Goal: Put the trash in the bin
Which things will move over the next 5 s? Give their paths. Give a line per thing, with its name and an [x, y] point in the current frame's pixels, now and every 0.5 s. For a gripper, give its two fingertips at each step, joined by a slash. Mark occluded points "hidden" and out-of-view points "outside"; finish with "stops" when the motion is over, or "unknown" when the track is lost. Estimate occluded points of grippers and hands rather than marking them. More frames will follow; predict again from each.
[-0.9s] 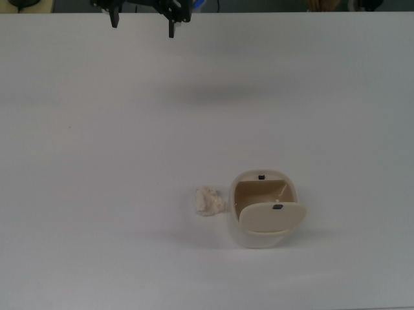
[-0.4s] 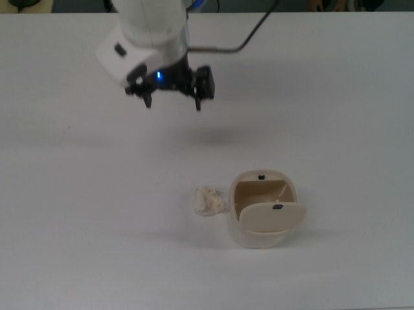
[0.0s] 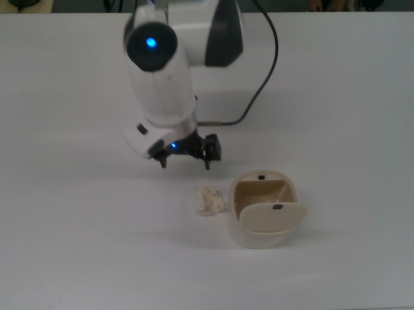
crumpled white paper ball: [210, 201] [210, 201] [214, 207] [199, 209] [203, 190] [239, 185] hidden [257, 213] stops
gripper: [168, 164]/[207, 166] [195, 190]/[231, 191] [202, 199]/[217, 200] [190, 201]/[190, 201] [187, 181]/[188, 181] [227, 176]/[227, 176] [259, 187]/[261, 187] [237, 175]/[267, 174] [177, 97]/[224, 98] [129, 60]/[178, 65] [119, 53]/[169, 58]

